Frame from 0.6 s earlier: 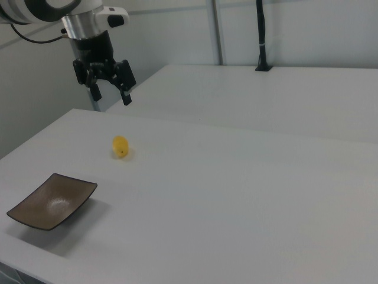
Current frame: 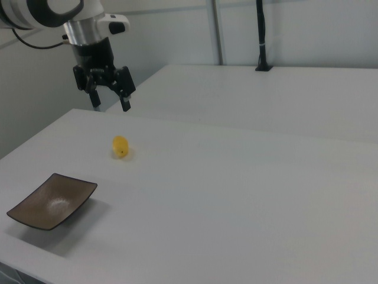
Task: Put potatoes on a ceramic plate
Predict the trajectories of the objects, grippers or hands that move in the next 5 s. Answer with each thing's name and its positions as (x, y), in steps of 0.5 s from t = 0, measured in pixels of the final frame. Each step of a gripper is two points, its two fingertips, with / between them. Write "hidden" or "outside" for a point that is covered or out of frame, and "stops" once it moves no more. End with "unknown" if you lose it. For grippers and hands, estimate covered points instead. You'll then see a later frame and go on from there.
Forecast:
yellow potato: (120, 147) (120, 147) (120, 147) (120, 147) (120, 147) (120, 147) (120, 147) (117, 144) (107, 128) (73, 130) (38, 134)
gripper: (126, 110)/(99, 106) (110, 110)/(82, 109) (109, 95)/(83, 95) (110, 97)/(85, 98) (123, 115)/(100, 117) (129, 132)/(107, 135) (128, 141)/(107, 144) (127, 146)/(114, 149) (116, 130)/(102, 132) (90, 111)/(76, 113) (44, 122)/(27, 120)

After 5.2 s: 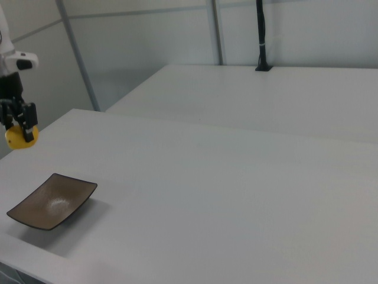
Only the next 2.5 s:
yellow potato: (22, 136) (35, 163) (47, 187) (50, 198) (51, 201) (52, 201)
gripper: (30, 140)/(14, 137) (44, 176)/(31, 170) (53, 193)/(43, 186) (63, 199)/(48, 190) (73, 149)/(60, 139) (107, 118)/(93, 105)

